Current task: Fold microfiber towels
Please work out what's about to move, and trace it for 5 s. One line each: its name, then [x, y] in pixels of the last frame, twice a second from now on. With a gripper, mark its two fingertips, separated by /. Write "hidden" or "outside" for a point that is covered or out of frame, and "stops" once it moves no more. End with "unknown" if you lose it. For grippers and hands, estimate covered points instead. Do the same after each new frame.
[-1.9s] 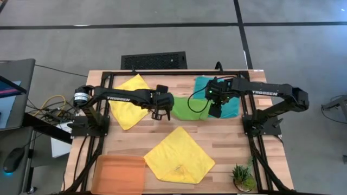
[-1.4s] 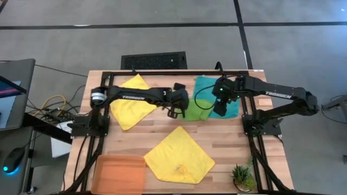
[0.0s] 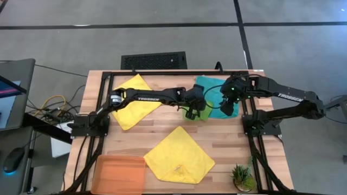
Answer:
robot's left gripper: [203, 104]/[203, 104] [205, 108]/[205, 108] [206, 106]/[205, 110] [206, 106]/[204, 110] [203, 109]/[201, 113] [201, 111]/[199, 115] [196, 113]/[194, 117] [187, 101]/[187, 105] [178, 100]/[179, 103] [181, 104]/[183, 106] [181, 105]/[184, 107]

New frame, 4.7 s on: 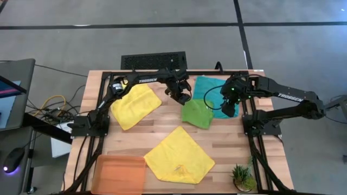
green microfiber towel: [197, 113] [197, 113] [197, 113] [197, 113] [199, 114] [202, 116] [201, 116] [197, 114] [187, 114] [169, 116] [152, 115]
robot's left gripper: [181, 104]/[184, 106] [181, 106]/[184, 108] [181, 107]/[184, 109] [181, 111]/[184, 113] [183, 113]/[186, 115] [189, 118]/[192, 119] [191, 116]/[191, 116] [191, 113]/[192, 113] [182, 109]/[182, 109] [165, 112]/[165, 112] [148, 110]/[148, 110]

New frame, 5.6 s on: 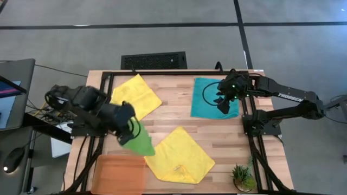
green microfiber towel: [137, 139] [131, 157] [131, 171] [131, 175] [131, 176] [130, 176] [128, 177] [125, 178] [121, 175] [118, 175] [117, 175]
robot's left gripper: [130, 136]/[130, 136] [124, 159]/[124, 159] [125, 170]/[125, 170] [127, 178]/[127, 178] [123, 185]/[123, 185] [116, 182]/[116, 182] [112, 182]/[112, 182] [111, 182]/[111, 182] [106, 175]/[108, 176] [102, 174]/[107, 178] [114, 159]/[120, 162]
robot's right gripper: [214, 101]/[217, 94] [213, 100]/[216, 94] [212, 100]/[215, 93] [211, 99]/[214, 93] [211, 99]/[214, 93] [211, 99]/[214, 92] [209, 98]/[212, 91] [209, 98]/[212, 91] [209, 97]/[212, 91] [209, 97]/[212, 91] [206, 96]/[209, 89]

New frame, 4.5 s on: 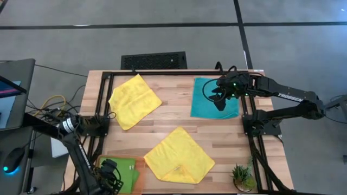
yellow microfiber towel: [134, 102] [134, 102] [134, 102] [134, 102] [134, 102] [134, 102] [134, 102] [135, 103] [138, 106] [141, 108] [142, 110]
robot's left gripper: [102, 174]/[107, 178] [114, 159]/[120, 162] [119, 136]/[124, 139] [127, 130]/[131, 133] [124, 127]/[129, 130] [122, 128]/[126, 131] [125, 128]/[126, 129] [135, 131]/[135, 131] [144, 129]/[144, 129] [149, 127]/[149, 127] [151, 125]/[151, 125]
robot's right gripper: [209, 97]/[212, 91] [206, 96]/[209, 89] [206, 96]/[208, 89] [206, 98]/[207, 91] [206, 99]/[207, 91] [206, 99]/[207, 92] [206, 99]/[207, 92] [205, 102]/[205, 93] [187, 111]/[185, 103] [172, 118]/[169, 110] [166, 122]/[162, 114]

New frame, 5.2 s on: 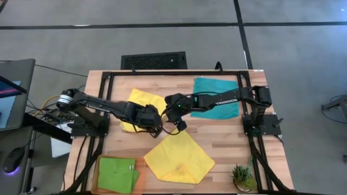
yellow microfiber towel: [143, 110] [146, 115] [149, 115] [150, 114] [157, 107] [165, 99] [171, 88] [173, 105] [174, 87] [176, 88] [177, 102]
robot's left gripper: [153, 123]/[153, 123] [154, 119]/[154, 119] [145, 112]/[145, 112] [143, 109]/[143, 109] [142, 109]/[142, 109] [141, 89]/[141, 89] [148, 88]/[148, 88] [148, 102]/[148, 102] [149, 77]/[149, 77] [152, 85]/[152, 85] [151, 110]/[151, 110]
robot's right gripper: [166, 122]/[162, 114] [167, 119]/[164, 112] [173, 116]/[170, 109] [175, 115]/[173, 110] [183, 107]/[183, 107] [190, 82]/[190, 82] [198, 85]/[198, 84] [199, 92]/[199, 91] [201, 73]/[201, 73] [204, 81]/[204, 81] [204, 103]/[204, 103]

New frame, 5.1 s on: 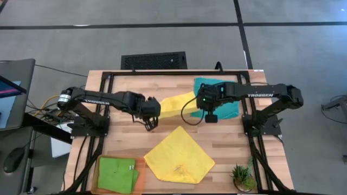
robot's left gripper: [150, 115]/[150, 115] [152, 125]/[152, 125] [153, 114]/[153, 114] [152, 106]/[152, 106] [150, 104]/[152, 107] [161, 113]/[163, 117] [159, 116]/[160, 119] [158, 117]/[159, 120] [158, 113]/[160, 117] [158, 113]/[159, 116] [165, 113]/[167, 116]
robot's right gripper: [203, 107]/[203, 107] [203, 117]/[203, 117] [201, 107]/[201, 107] [200, 100]/[200, 99] [198, 100]/[199, 95] [197, 101]/[198, 94] stops

